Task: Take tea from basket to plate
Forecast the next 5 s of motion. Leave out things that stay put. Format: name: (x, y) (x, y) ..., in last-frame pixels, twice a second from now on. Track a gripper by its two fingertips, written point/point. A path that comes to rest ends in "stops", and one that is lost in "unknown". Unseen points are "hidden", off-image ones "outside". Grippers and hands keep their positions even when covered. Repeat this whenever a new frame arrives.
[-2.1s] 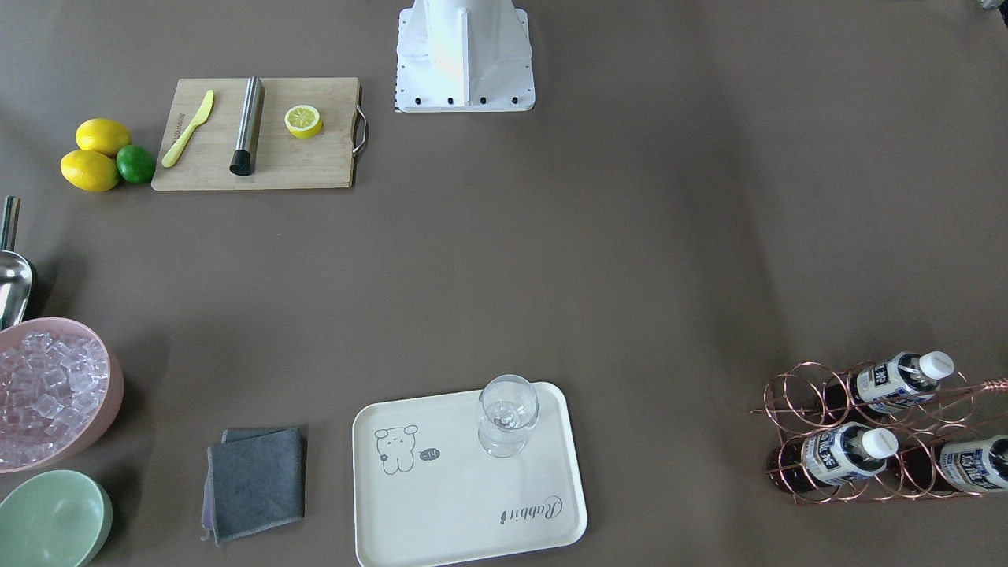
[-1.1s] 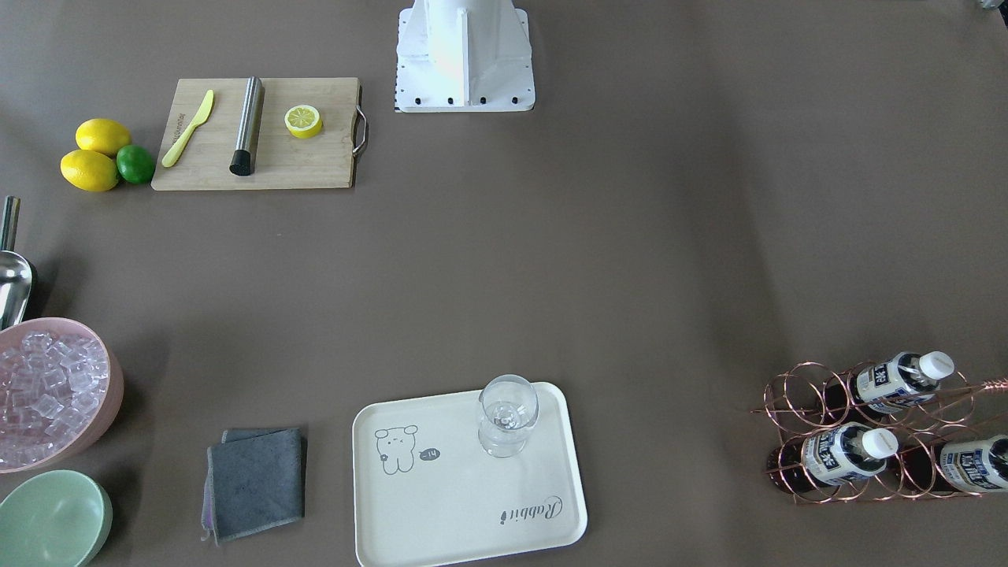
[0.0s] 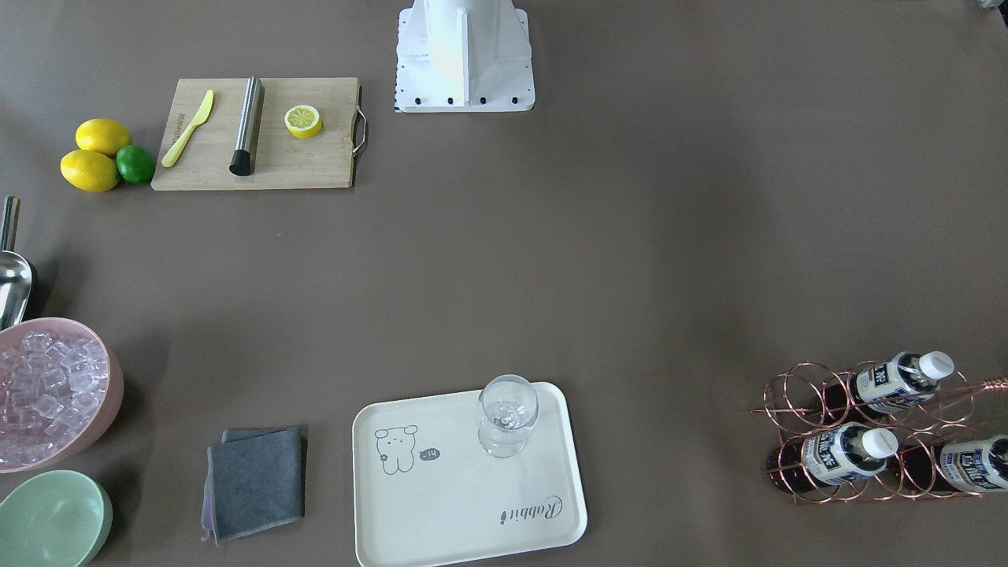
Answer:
robot's left gripper: outside outside outside outside outside outside outside/(985, 332) outside/(999, 340) outside outside outside

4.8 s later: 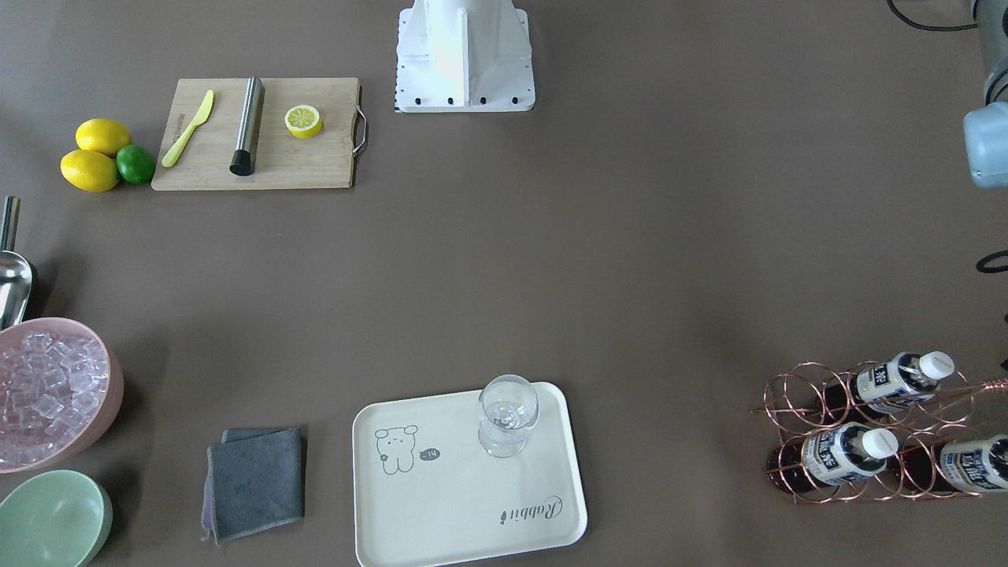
copper wire basket: (879, 430) (879, 421) (879, 411) (864, 391) (840, 363) (816, 336) (758, 305) (686, 274) (614, 242) (580, 223) (554, 206)
white-capped tea bottle: (830, 457) (839, 459) (849, 461) (837, 446) (814, 421) (790, 396) (728, 362) (650, 324) (573, 286) (537, 266) (512, 250)
white-capped tea bottle: (885, 386) (888, 381) (890, 375) (874, 356) (846, 328) (818, 300) (761, 270) (693, 240) (625, 209) (587, 188) (557, 170)
white-capped tea bottle: (962, 466) (966, 454) (970, 441) (959, 415) (938, 380) (918, 346) (856, 317) (778, 291) (699, 265) (662, 240) (635, 216)
robot's left gripper: outside outside outside outside outside outside/(991, 262) (864, 229)/(846, 213) (766, 206)/(753, 190) (693, 184)/(683, 167) (633, 135)/(623, 118) (593, 108)/(583, 91)

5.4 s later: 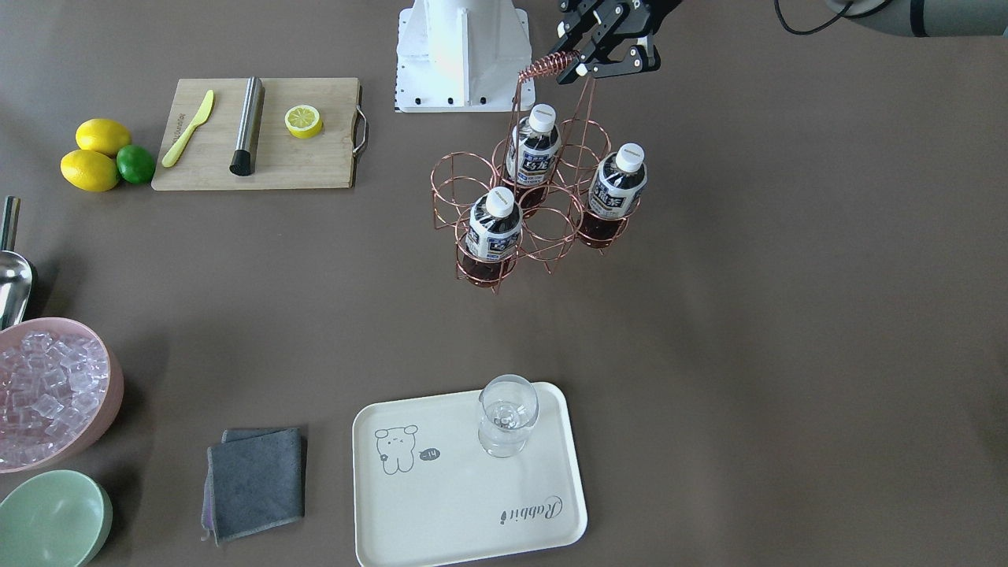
copper wire basket: (532, 192) (509, 180) (485, 168) (483, 168) (494, 174) (505, 181) (487, 181) (480, 182) stops
white-capped tea bottle: (491, 236) (463, 219) (434, 202) (430, 199) (439, 205) (449, 211) (430, 206) stops
white-capped tea bottle: (532, 154) (511, 145) (490, 136) (487, 137) (496, 144) (505, 151) (489, 150) stops
white-capped tea bottle: (613, 195) (584, 191) (554, 187) (550, 189) (560, 195) (570, 200) (549, 200) stops
robot's left gripper: (558, 93)/(549, 76) (534, 90)/(527, 73) (510, 84)/(505, 68) (510, 97)/(506, 80) (510, 99)/(507, 82) (506, 99)/(503, 83) (498, 115)/(496, 99) stops
robot's right gripper: outside outside outside outside outside outside outside outside outside outside (20, 249)/outside

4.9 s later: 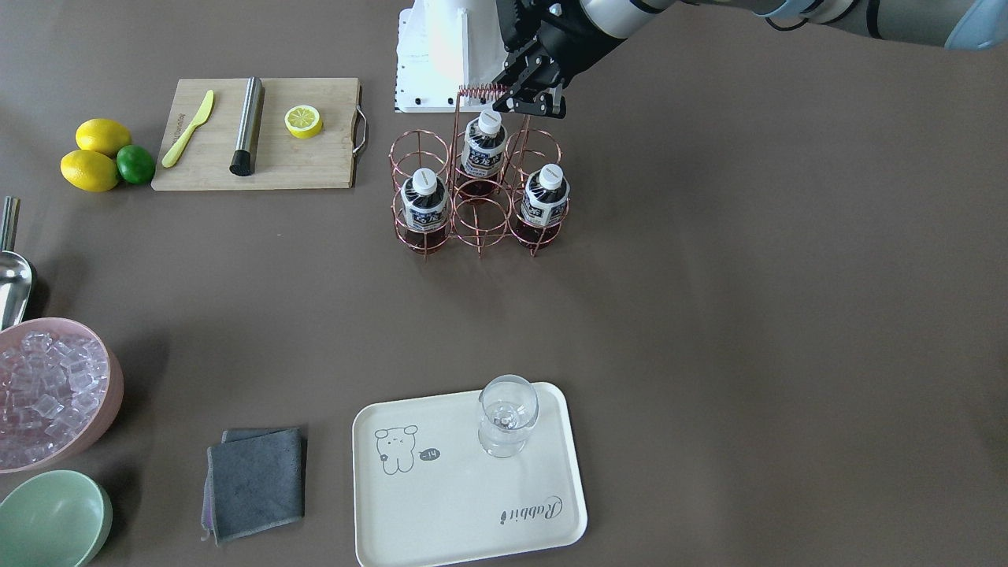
white-capped tea bottle: (424, 208) (425, 206) (426, 205) (427, 203) (426, 203) (426, 203) (424, 201) (420, 190) (401, 200) (380, 213) (362, 288)
robot's right gripper: outside (105, 223)/(36, 219) (231, 207)/(164, 217) (345, 216)/(283, 208) (443, 212)/(379, 194) (457, 198)/(413, 187) (447, 187)/(407, 176) (437, 178)/(398, 167) (416, 178)/(375, 168) (389, 186)/(344, 177) (364, 293)/(316, 283)

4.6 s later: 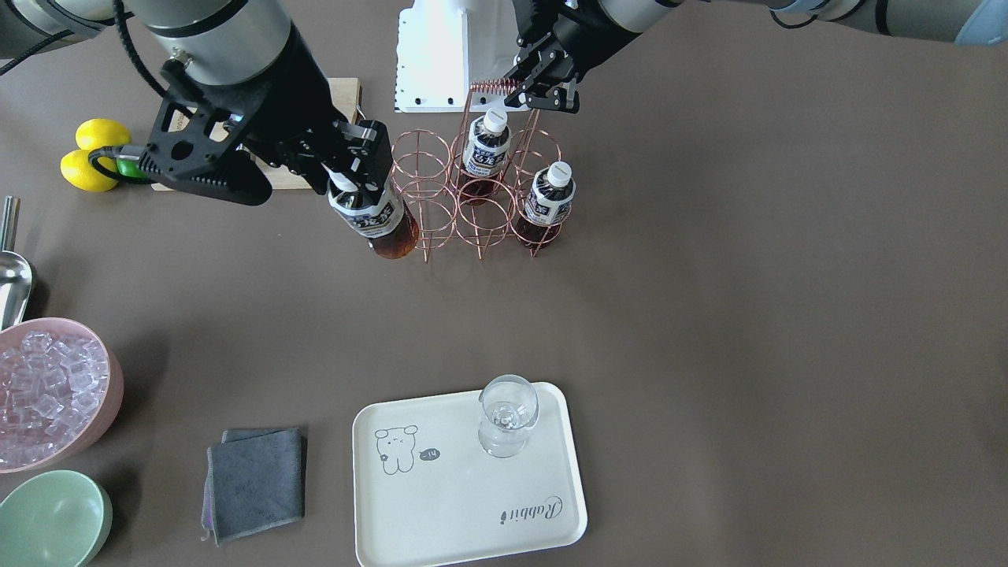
copper wire basket: (482, 183) (485, 193) (499, 206) (570, 238) (649, 263) (732, 283) (802, 317) (857, 367) (885, 397) (895, 413) (897, 421)
white-capped tea bottle: (375, 216) (357, 313) (345, 401) (365, 440) (381, 459) (394, 464) stops
white-capped tea bottle: (484, 154) (490, 163) (507, 174) (579, 200) (656, 221) (737, 239) (808, 272) (867, 323) (901, 355) (917, 375) (919, 384)
white-capped tea bottle: (547, 203) (555, 216) (575, 230) (658, 253) (741, 273) (825, 290) (895, 322) (948, 374) (975, 414) (982, 446) (982, 458)
robot's left gripper: (509, 115)/(506, 99) (511, 118)/(508, 102) (542, 115)/(538, 98) (635, 130)/(626, 112) (784, 172)/(770, 155) (889, 194)/(872, 177) (973, 233)/(954, 215) outside outside outside outside
robot's right gripper: (375, 202)/(329, 193) (362, 333)/(314, 323) (344, 413)/(298, 405) (364, 453)/(319, 446) (391, 469)/(347, 464) (417, 469)/(372, 463) (427, 472)/(352, 463) (334, 431)/(254, 427) (151, 261)/(75, 264) outside outside

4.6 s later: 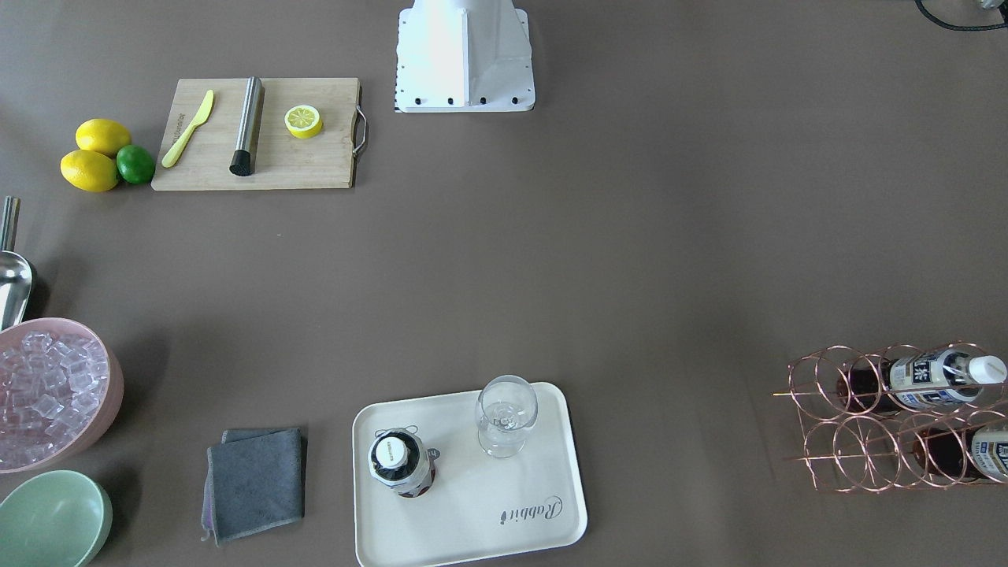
white-capped tea bottle: (921, 380) (918, 386) (914, 391) (910, 396) (909, 391) stops

